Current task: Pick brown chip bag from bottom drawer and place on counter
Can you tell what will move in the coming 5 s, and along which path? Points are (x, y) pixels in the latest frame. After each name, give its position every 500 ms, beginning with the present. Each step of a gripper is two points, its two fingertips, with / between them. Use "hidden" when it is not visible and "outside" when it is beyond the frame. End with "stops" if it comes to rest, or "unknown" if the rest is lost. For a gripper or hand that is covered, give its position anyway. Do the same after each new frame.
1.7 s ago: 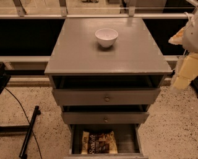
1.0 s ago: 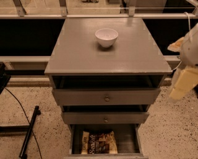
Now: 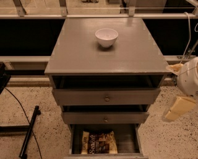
robot gripper: (167, 67)/(166, 120) (157, 86)/(152, 132) (149, 92)/(143, 136) (143, 93)/(137, 134) (137, 98)/(129, 136) (128, 105)/(123, 142) (123, 109)/(120, 146) (121, 113)/(119, 149) (120, 121)/(121, 155) (120, 128)/(120, 158) (120, 129)/(118, 157)

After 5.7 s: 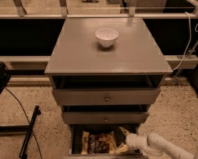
brown chip bag: (99, 143) (99, 143) (99, 143) (99, 143) (99, 143) (99, 143) (98, 145) (97, 147) (97, 148) (101, 148) (105, 148)
gray drawer: (105, 140) (105, 140) (105, 140) (105, 140) (105, 140) (105, 140) (105, 142) (105, 144) stops
robot gripper: (120, 127)/(115, 152) (120, 129)/(113, 152) (120, 130)/(110, 151) (119, 129)/(110, 149) (117, 128)/(108, 148) (113, 131)/(107, 143) (110, 134)/(107, 139) (108, 136)/(106, 138) (106, 135)/(105, 138) (109, 136)/(108, 138) (111, 138)/(111, 139)

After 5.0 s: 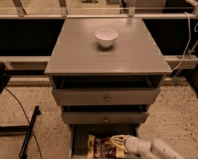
robot gripper: (111, 138)/(111, 139) (114, 139)/(114, 141) (113, 139)/(113, 141) (112, 133)/(110, 148) (112, 129)/(109, 153) (111, 131)/(109, 154) (109, 136)/(107, 150) (108, 137)/(107, 150) (110, 133)/(108, 154) (109, 133)/(107, 150) (109, 136)/(108, 147)

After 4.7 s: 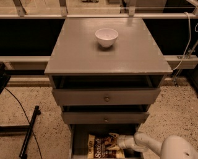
brown chip bag: (105, 148) (105, 148) (104, 147) (104, 145) (106, 142) (107, 141) (108, 139) (111, 133) (111, 126) (109, 115) (108, 108)
robot gripper: (109, 134)/(107, 148) (109, 137)/(108, 146) (109, 139)/(108, 144) (110, 139)/(109, 142) (114, 137)/(113, 140) (114, 136)/(113, 139) (115, 132)/(114, 137) (118, 126)/(118, 130) (121, 117)/(121, 122) (119, 105)/(119, 110) (118, 98)/(118, 103)

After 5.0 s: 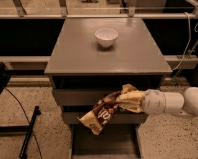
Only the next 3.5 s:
brown chip bag: (108, 108) (114, 89) (124, 67) (138, 46) (144, 36) (142, 42) (139, 48) (138, 49)
robot gripper: (118, 98)/(118, 103) (123, 80)/(124, 85) (132, 57)/(132, 62) (148, 34)/(147, 39) (154, 25)/(153, 30) (152, 30)/(150, 36) (150, 36)/(148, 42) (159, 22)/(144, 56)

